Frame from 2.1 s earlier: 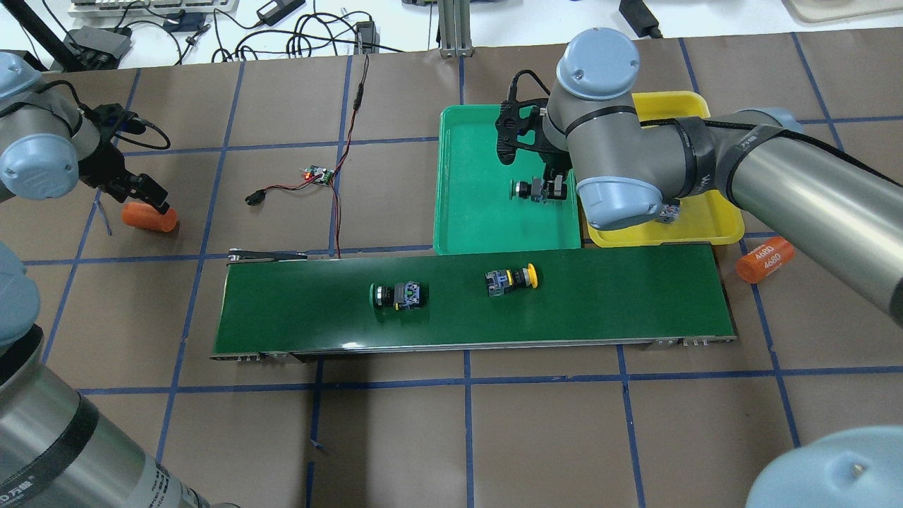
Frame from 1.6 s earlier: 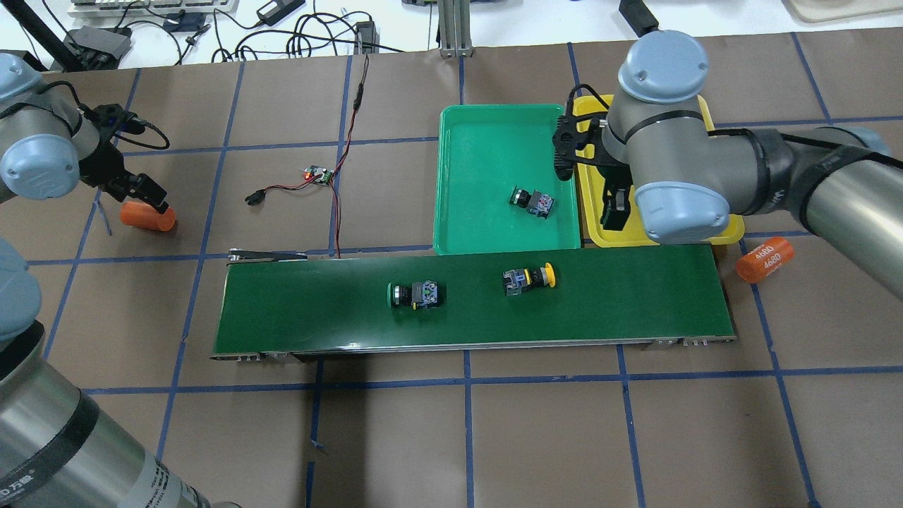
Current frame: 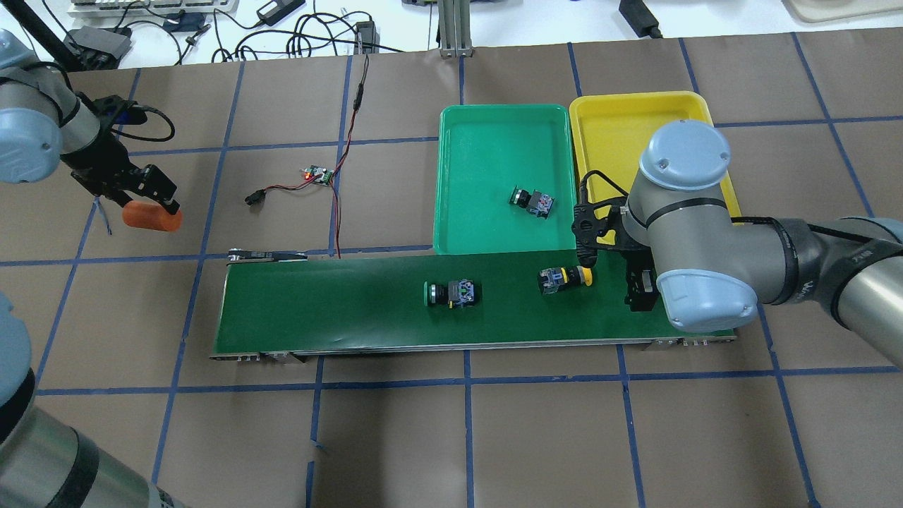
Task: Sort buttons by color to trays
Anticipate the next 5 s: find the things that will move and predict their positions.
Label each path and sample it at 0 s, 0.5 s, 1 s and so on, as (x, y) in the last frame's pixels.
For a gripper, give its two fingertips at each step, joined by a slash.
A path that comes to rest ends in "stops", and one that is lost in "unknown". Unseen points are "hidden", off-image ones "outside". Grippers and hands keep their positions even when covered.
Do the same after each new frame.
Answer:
orange cylinder: (151, 216) (216, 243) (280, 271) (309, 280) (319, 282) (326, 294) (339, 298) (349, 295) (359, 296) (369, 298) (380, 297)
yellow push button: (566, 278) (576, 278) (586, 278) (597, 264) (612, 237) (640, 204) (651, 194) (650, 192) (650, 192) (650, 192) hidden
green push button: (450, 294) (461, 294) (472, 294) (483, 293) (492, 292) (502, 291) (515, 291) (525, 291) (535, 291) (545, 291) (556, 290)
robot's left gripper: (135, 209)/(175, 211) (223, 214)/(270, 213) (267, 264)/(316, 260) (296, 286)/(345, 283) (287, 271)/(341, 268) (256, 224)/(317, 220) (220, 201)/(290, 196) (194, 192)/(265, 185) stops
robot's right gripper: (630, 297)/(624, 246) (610, 301)/(601, 250) (600, 302)/(591, 255) (598, 287)/(595, 268) (620, 235)/(618, 217) (663, 191)/(664, 175) (663, 205)/(666, 164) (652, 260)/(654, 210) (626, 301)/(627, 247) (616, 302)/(615, 249) (598, 303)/(594, 251)

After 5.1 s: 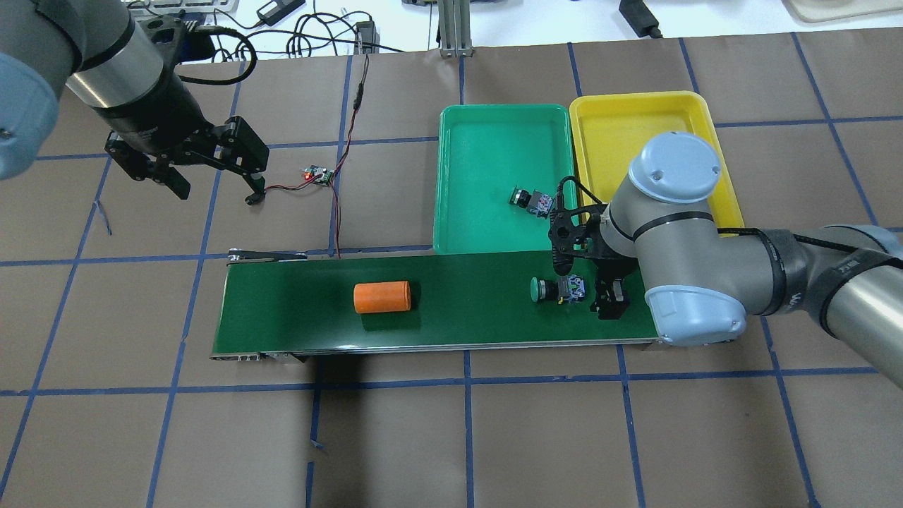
orange cylinder: (382, 296) (392, 296) (404, 296) (412, 295) (425, 295) (437, 294) (450, 294) (461, 294) (474, 294) (487, 292) (500, 292)
green push button: (559, 289) (568, 288) (576, 286) (568, 234) (556, 209) (551, 212) (546, 218) stops
robot's right gripper: (595, 304)/(590, 252) (592, 308)/(585, 262) (588, 291)/(584, 267) (576, 230)/(574, 208) (558, 192)/(556, 168) (565, 195)/(561, 149) (599, 187)/(592, 130) (621, 206)/(612, 139) (622, 202)/(619, 133) (603, 189)/(636, 127) (595, 160)/(641, 103)

